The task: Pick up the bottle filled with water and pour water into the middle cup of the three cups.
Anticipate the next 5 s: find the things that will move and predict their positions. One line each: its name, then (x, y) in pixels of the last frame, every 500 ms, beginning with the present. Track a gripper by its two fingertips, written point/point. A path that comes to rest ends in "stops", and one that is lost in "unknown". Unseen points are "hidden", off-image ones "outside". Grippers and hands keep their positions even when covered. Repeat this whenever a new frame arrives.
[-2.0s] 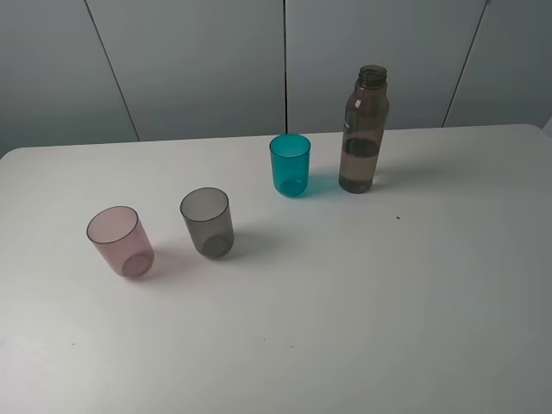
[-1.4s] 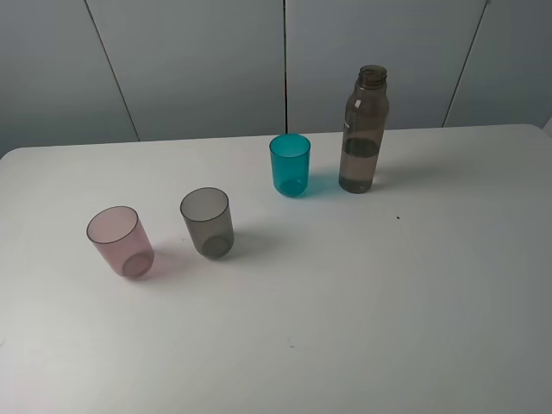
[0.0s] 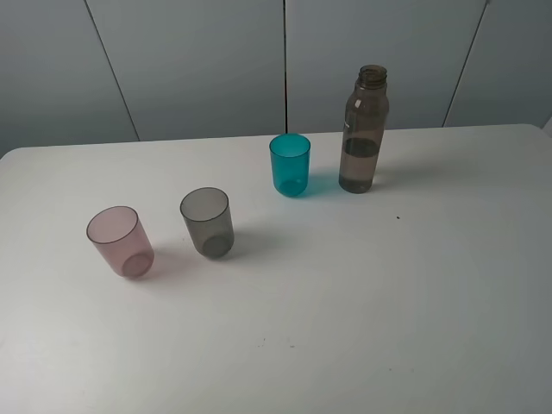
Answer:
black robot gripper: outside outside (351, 159)/(370, 143) (350, 164)/(366, 148) (347, 173)/(358, 156) (341, 167)/(362, 154) (336, 151)/(372, 142) (335, 140)/(380, 134) (335, 140)/(382, 135) (335, 140)/(382, 135) (334, 136)/(382, 131)

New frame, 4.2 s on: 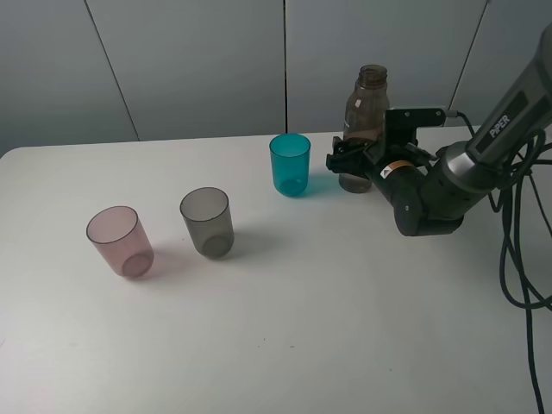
smoky translucent water bottle: (363, 131) (363, 131) (363, 131) (364, 130) (376, 124) (356, 109) (323, 103) (292, 109) (296, 122) (300, 120) (301, 127)
black robot gripper: (335, 144)/(382, 138) (335, 137)/(382, 132) (333, 137)/(381, 132) (338, 136)/(380, 133) (348, 133)/(390, 131) (328, 126)/(375, 118) (298, 127)/(348, 110) (270, 136)/(319, 112) (278, 148)/(321, 121) (284, 148)/(324, 118) (289, 154)/(323, 120)

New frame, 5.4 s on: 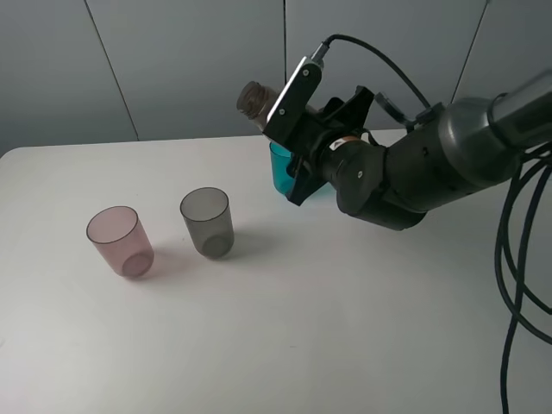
smoky translucent water bottle: (302, 136) (295, 144) (292, 146) (290, 148) (287, 148) (284, 145) (282, 140) (282, 139) (282, 137) (280, 135) (277, 130)
black robot gripper: (293, 161)/(321, 125) (292, 168)/(308, 126) (295, 169)/(300, 124) (297, 169)/(293, 124) (297, 168)/(288, 123) (295, 165)/(284, 120) (294, 159)/(279, 116) (296, 157)/(277, 116) (296, 155)/(277, 114) (294, 152)/(273, 112) (293, 147)/(270, 108)

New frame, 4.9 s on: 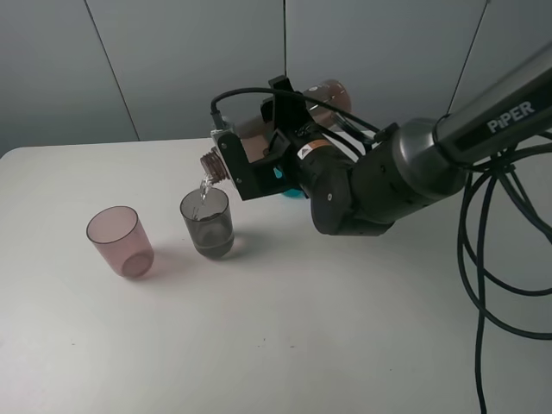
smoky translucent water bottle: (277, 131) (279, 126) (273, 122) (269, 119) (267, 117) (264, 112) (261, 112) (260, 113) (260, 114) (289, 96) (317, 78)
black robot gripper: (292, 148)/(270, 109) (295, 143)/(271, 105) (291, 138)/(264, 102) (288, 136)/(260, 100) (286, 133)/(256, 98) (284, 128)/(253, 95) (282, 127)/(248, 95) (281, 127)/(247, 95) (281, 129)/(248, 96) (290, 118)/(297, 88) (298, 107)/(346, 81)

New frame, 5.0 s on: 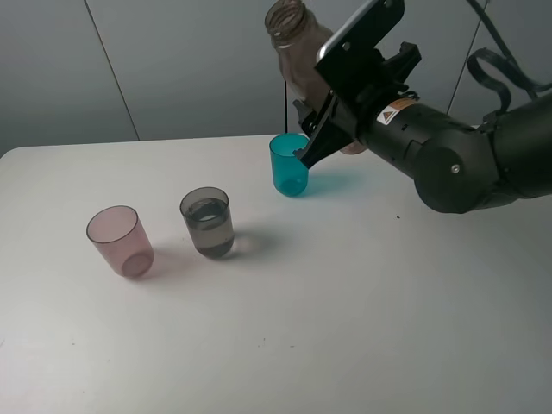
smoky translucent water bottle: (317, 78) (409, 83) (405, 120) (399, 129) (394, 137) (392, 141) stops
black robot gripper: (298, 107)/(346, 81) (375, 99)/(424, 89) (373, 129)/(420, 126) (369, 138)/(414, 134) (365, 145)/(409, 142) (366, 158)/(396, 157) (390, 151)/(409, 147) outside outside outside outside

